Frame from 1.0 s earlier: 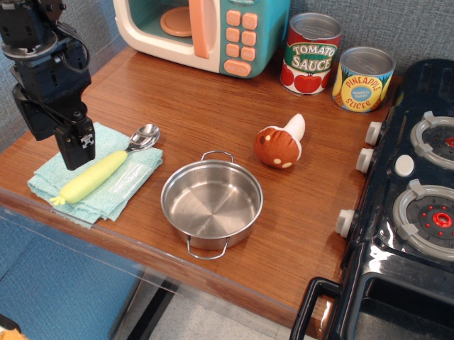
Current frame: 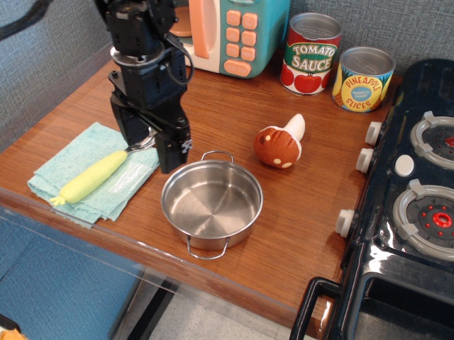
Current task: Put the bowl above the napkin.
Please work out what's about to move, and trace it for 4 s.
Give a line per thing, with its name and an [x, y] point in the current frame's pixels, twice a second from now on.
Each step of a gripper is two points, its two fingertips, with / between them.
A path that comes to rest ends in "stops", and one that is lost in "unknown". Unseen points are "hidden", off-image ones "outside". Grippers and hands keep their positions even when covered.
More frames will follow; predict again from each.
steel bowl with two handles: [212, 205] [213, 206] [219, 210] [214, 191] [177, 89] [142, 76] [126, 86] [128, 94] [128, 95]
black robot gripper: [135, 144]/[171, 170] [162, 174]/[201, 197] [170, 191]/[194, 206] [165, 169]/[176, 177] [129, 69]/[140, 76] [97, 63]/[108, 68] [84, 78]/[94, 81] [78, 62]/[103, 72] [65, 29]/[104, 50]

